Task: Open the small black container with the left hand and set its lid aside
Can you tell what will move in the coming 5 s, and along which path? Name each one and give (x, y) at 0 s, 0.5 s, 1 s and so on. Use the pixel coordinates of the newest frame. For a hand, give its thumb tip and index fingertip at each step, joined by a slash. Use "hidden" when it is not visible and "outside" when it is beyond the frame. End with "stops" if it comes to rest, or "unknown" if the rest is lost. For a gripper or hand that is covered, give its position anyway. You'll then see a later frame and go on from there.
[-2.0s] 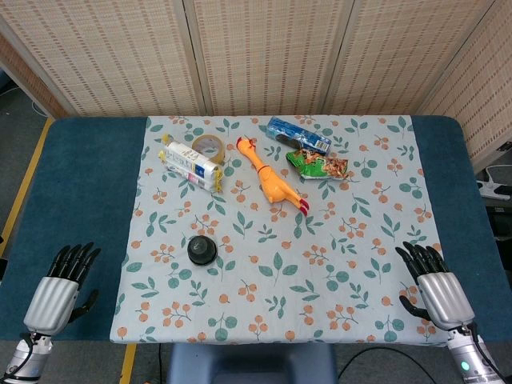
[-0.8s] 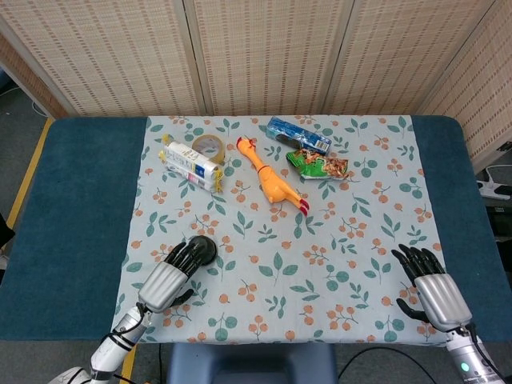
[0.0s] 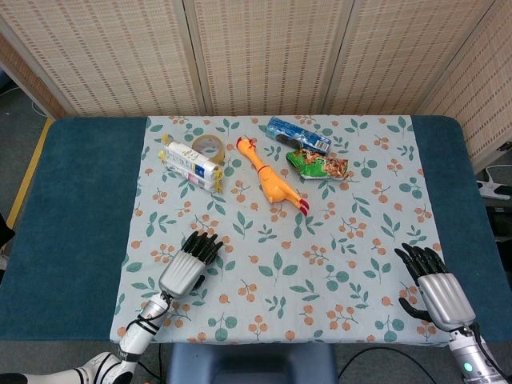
black container lid: (201, 250) (201, 250) (201, 249) (201, 248) (200, 245) (199, 242) (197, 238) (195, 236) (182, 218) (127, 182) (142, 192)
black container base with dice: (202, 251) (202, 251) (202, 250) (202, 249) (201, 246) (200, 243) (198, 240) (196, 237) (191, 222) (127, 178) (147, 190)
left robot hand: (203, 277)/(222, 242) (202, 274)/(220, 242) (201, 266)/(217, 233) (201, 262)/(217, 228) (200, 260)/(215, 223) (199, 258)/(212, 219) (196, 254)/(206, 216) (194, 252)/(204, 216) (190, 235)/(182, 196) (142, 204)/(145, 185) (146, 219)/(138, 201)

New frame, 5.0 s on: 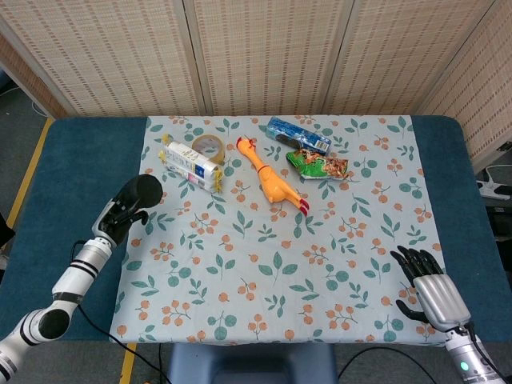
black container lid: (142, 192) (140, 210) (171, 235) (177, 243) (177, 244) (178, 245) (177, 246) (176, 245) (175, 245) (176, 243) (179, 240)
black container base with dice: (147, 190) (143, 211) (173, 237) (179, 244) (179, 246) (179, 247) (178, 247) (178, 247) (177, 246) (178, 245) (181, 242)
left robot hand: (146, 219)/(138, 201) (140, 227)/(150, 195) (168, 250)/(185, 218) (174, 255)/(193, 228) (174, 260)/(193, 228) (174, 268)/(193, 232) (182, 265)/(193, 222) (174, 261)/(183, 215) (171, 260)/(181, 219) (173, 258)/(183, 229) (176, 254)/(184, 226)

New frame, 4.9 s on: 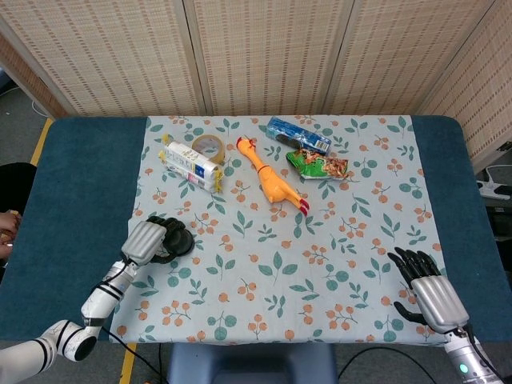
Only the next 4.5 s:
black container lid: (178, 241) (181, 239) (185, 244) (187, 242) (185, 236) (192, 251) (192, 250) (191, 242) (170, 235) (167, 232)
black container base with dice: (180, 242) (182, 241) (187, 245) (191, 244) (189, 237) (194, 253) stops
left robot hand: (175, 254)/(184, 226) (178, 254)/(185, 224) (182, 259)/(190, 231) (186, 256)/(191, 227) (185, 251)/(188, 221) (190, 268)/(198, 240) (188, 265)/(199, 234) (187, 257)/(198, 226) (166, 247)/(174, 218) (158, 246)/(166, 210)

